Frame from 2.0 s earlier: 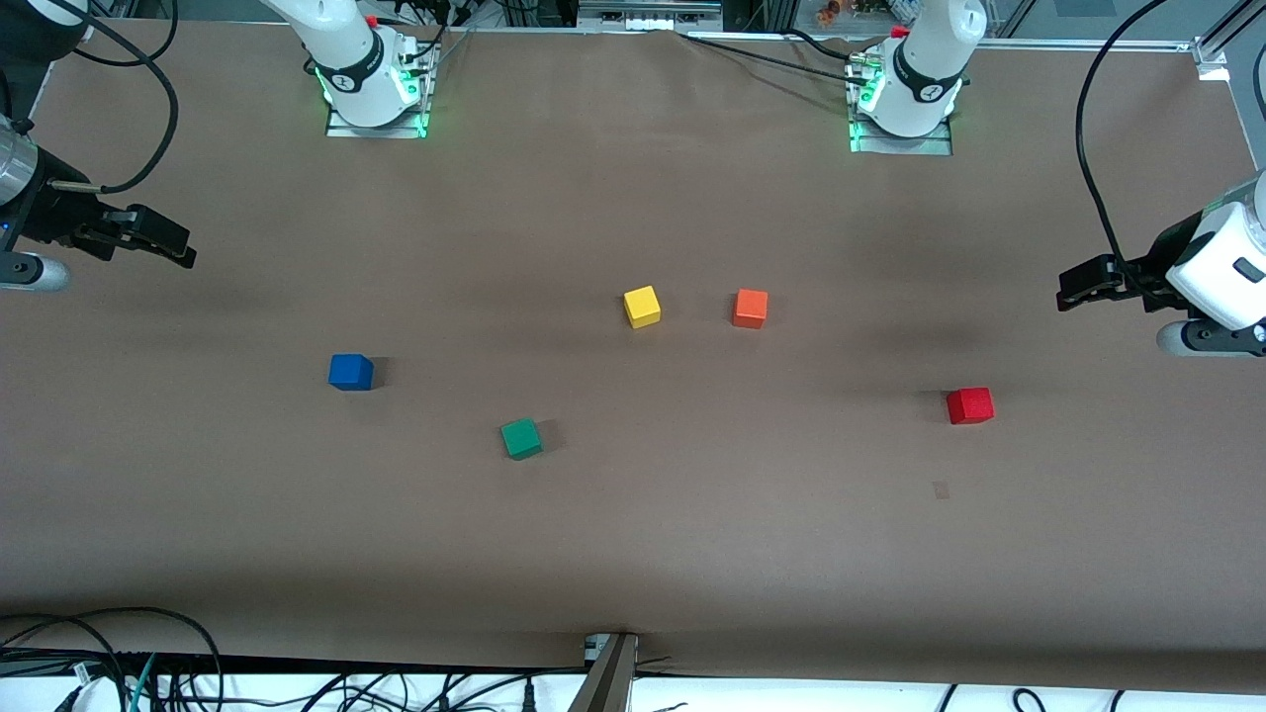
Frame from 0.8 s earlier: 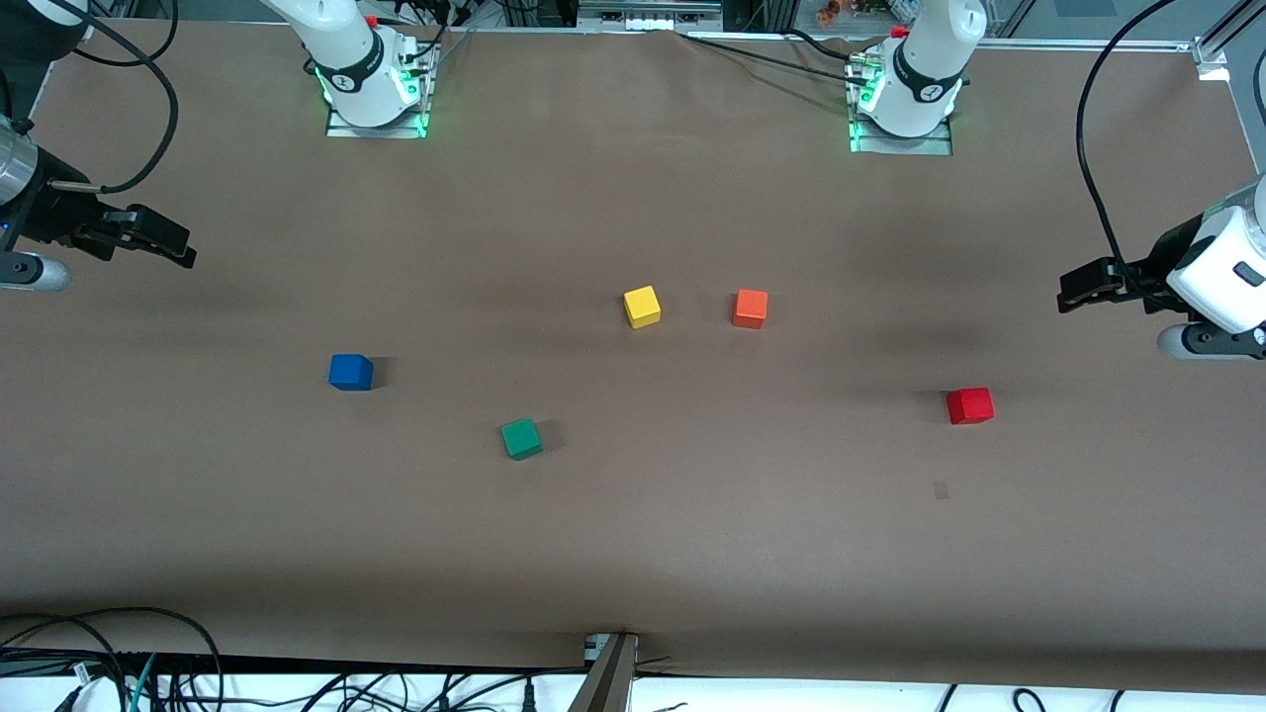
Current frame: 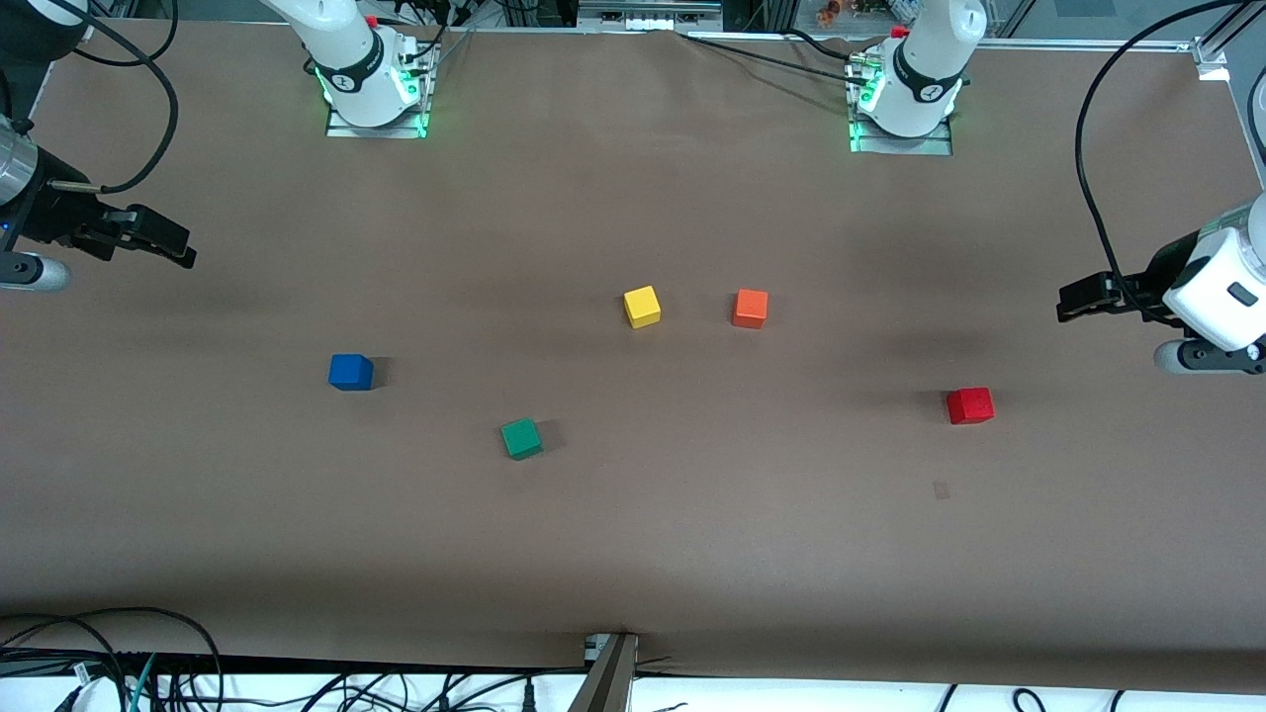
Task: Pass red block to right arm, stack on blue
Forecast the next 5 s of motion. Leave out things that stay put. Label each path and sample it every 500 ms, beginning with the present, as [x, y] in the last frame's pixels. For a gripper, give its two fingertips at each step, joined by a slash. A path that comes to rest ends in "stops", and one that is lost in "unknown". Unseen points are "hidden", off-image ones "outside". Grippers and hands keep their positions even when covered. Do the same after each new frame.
red block: [969, 405] [969, 405] [969, 405] [969, 405] [969, 405] [969, 405] [969, 405] [963, 417] [938, 423] [862, 418] [805, 413]
robot's left gripper: [1060, 313]/[1138, 313] [1071, 358]/[1143, 353] [1034, 406]/[1098, 401] [989, 418]/[1045, 414] [957, 410]/[1009, 407] [944, 403]/[996, 400] [948, 403]/[987, 401] [952, 407]/[983, 406] [924, 418]/[956, 420] [850, 409]/[884, 423] [790, 391]/[822, 414]

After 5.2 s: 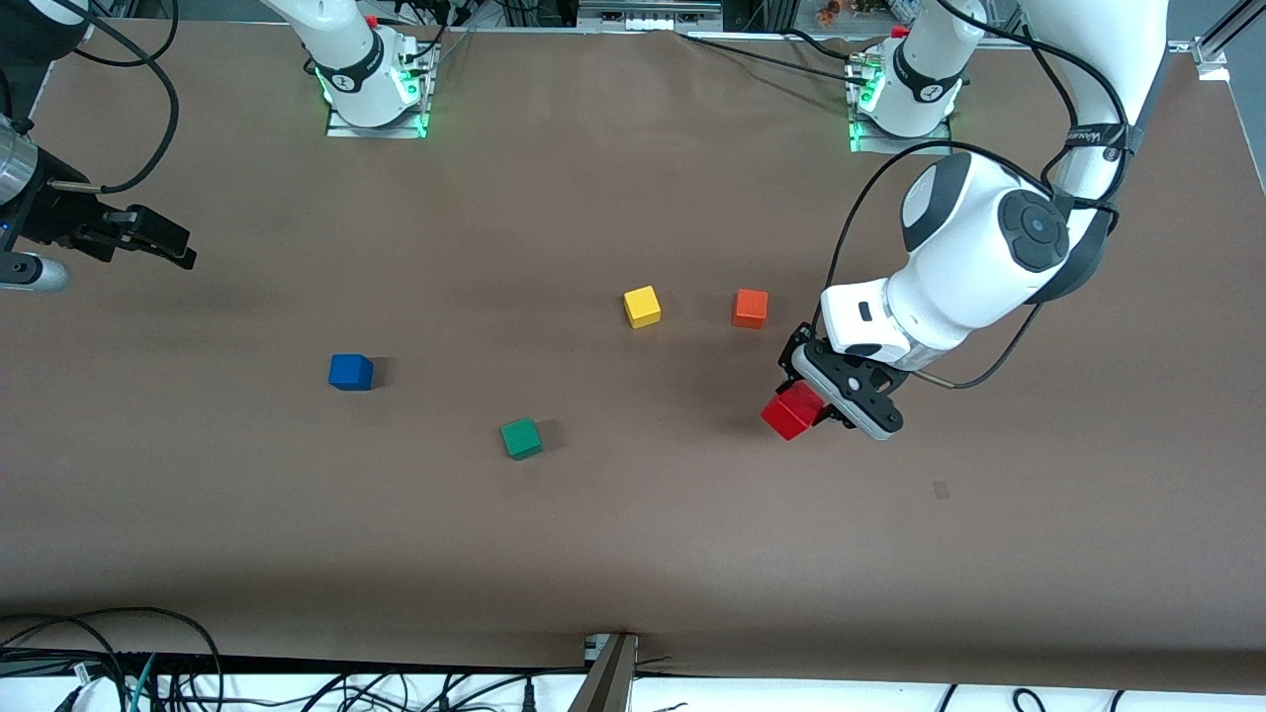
red block: [793, 411] [763, 411] [734, 412] [701, 415] [644, 377] [627, 366] [611, 354] [595, 343] [585, 339] [577, 340] [574, 342]
robot's left gripper: [781, 390]/[811, 417] [755, 387]/[773, 424] [731, 388]/[745, 429] [702, 389]/[713, 432] [645, 352]/[653, 395] [631, 341]/[637, 385] [619, 332]/[625, 377] [596, 315]/[601, 360] [589, 314]/[594, 359] [581, 315]/[586, 361] [577, 316]/[582, 361]
robot's right gripper: [114, 255]/[188, 262] [114, 255]/[188, 262] [114, 255]/[189, 262] [127, 259]/[201, 266] [239, 289]/[303, 278] [330, 282]/[363, 265] [392, 324]/[382, 323] [486, 357]/[465, 370] [533, 365]/[517, 377] [549, 365]/[535, 376] [565, 365]/[551, 377]

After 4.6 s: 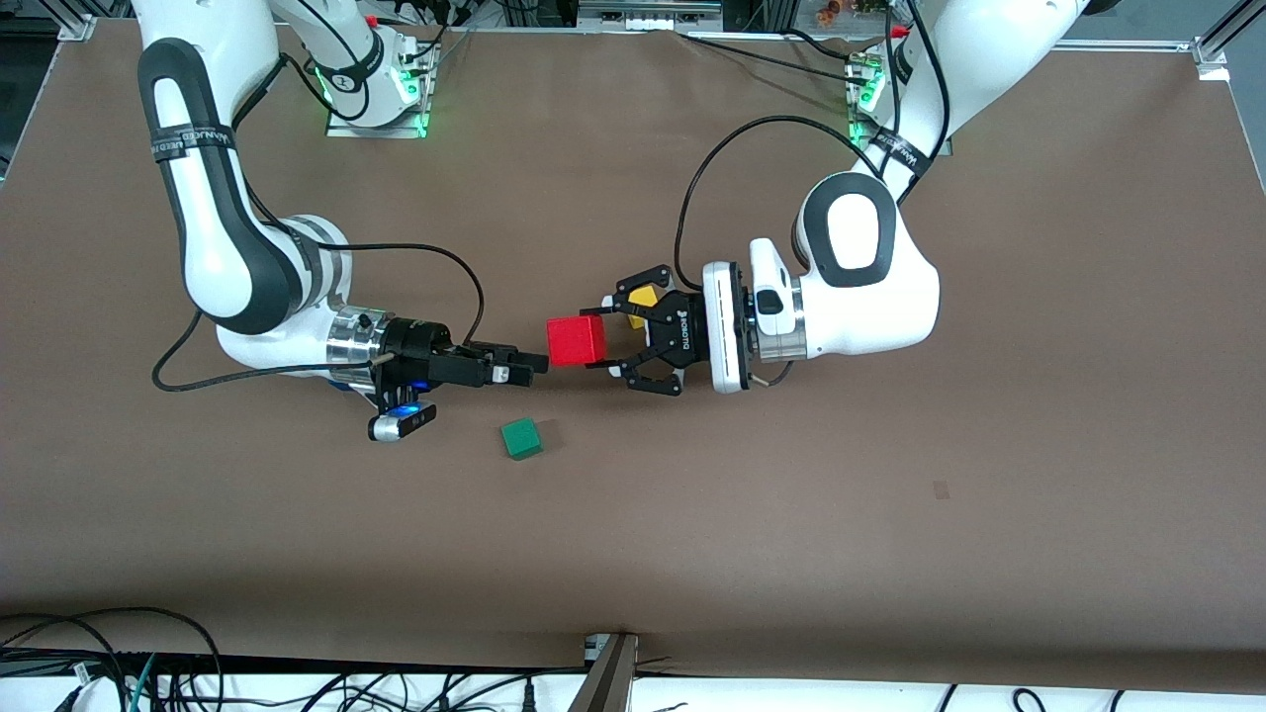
red block: [576, 340] [574, 343] [582, 356] [588, 364] [586, 366] [583, 368] [566, 378] [518, 380] [450, 373] [346, 351] [269, 318]
robot's left gripper: [581, 316]/[586, 362] [578, 318]/[583, 362] [587, 332]/[592, 376] [592, 339]/[598, 384] [592, 341]/[598, 386] [592, 341]/[598, 386] [597, 324]/[608, 400] [662, 378]/[681, 451] [754, 412]/[784, 471] [841, 404]/[886, 445] [961, 384]/[1024, 422]
robot's right gripper: [549, 365]/[535, 376] [577, 363]/[566, 374] [585, 362]/[574, 374] [586, 363]/[576, 374] [590, 367]/[583, 374] [589, 368]/[583, 374] [575, 378]/[567, 385] [514, 387]/[517, 389] [437, 385]/[455, 380] [328, 367]/[358, 359] [223, 313]/[260, 306]

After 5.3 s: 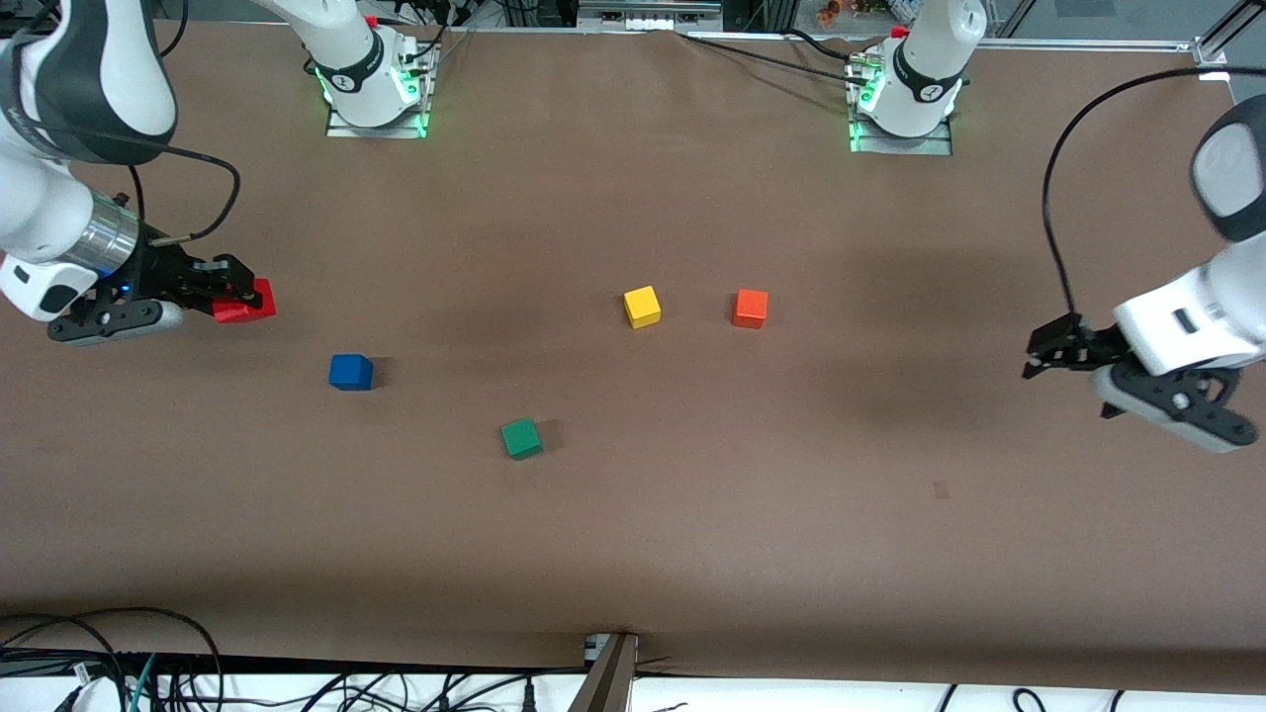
red block: [243, 301] [276, 310] [291, 332] [312, 351] [326, 361] [335, 363] stops
robot's left gripper: [1029, 372]/[1101, 409] [1059, 316]/[1134, 327] [1044, 287]/[1118, 293] [1042, 270]/[1115, 276] [1040, 270]/[1112, 276] [1047, 272]/[1122, 277] stops
robot's right gripper: [221, 310]/[257, 303] [254, 316]/[288, 312] [269, 337]/[303, 333] [292, 356]/[326, 351] [313, 368]/[346, 365] [318, 368]/[351, 366] [316, 368]/[349, 366] [305, 368]/[338, 368] [308, 367]/[340, 368] [317, 367]/[348, 368] [306, 366]/[350, 368]

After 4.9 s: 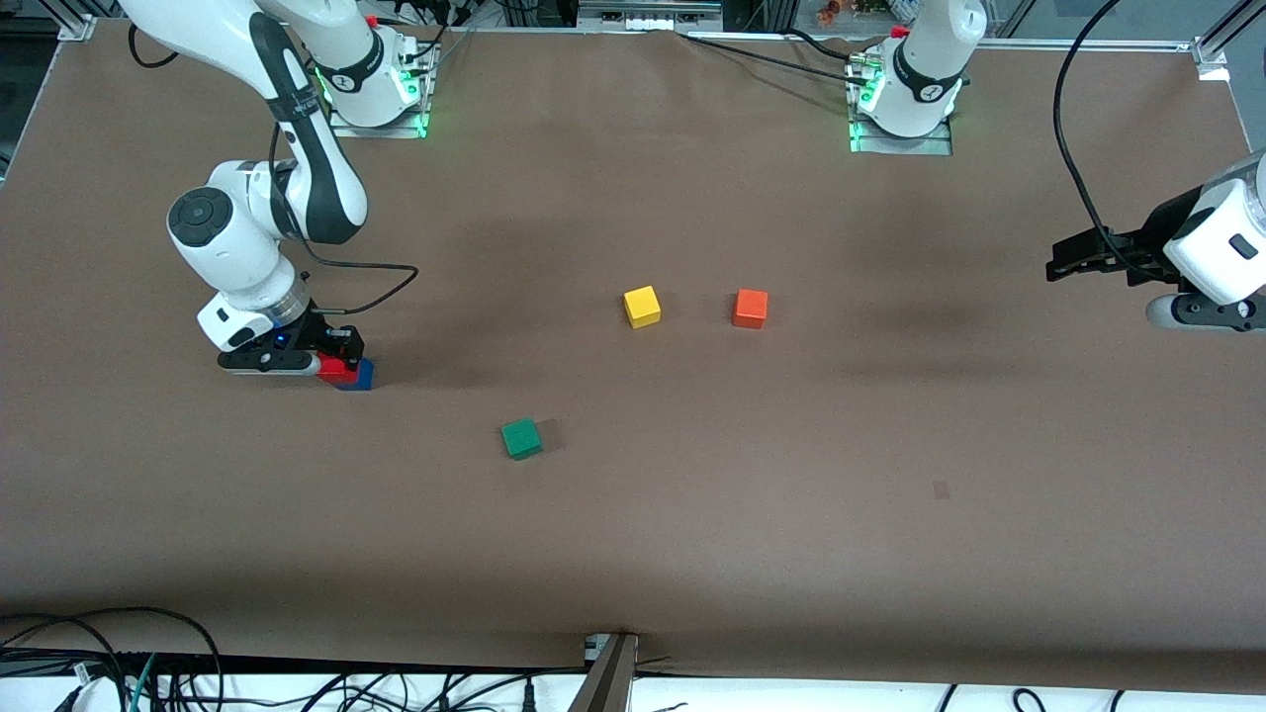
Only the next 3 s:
robot's right gripper: [310, 367]/[350, 368] [263, 364]/[320, 367] [210, 322]/[275, 328] [168, 272]/[235, 276] [148, 278]/[217, 281] [144, 264]/[212, 267] [123, 252]/[195, 255]

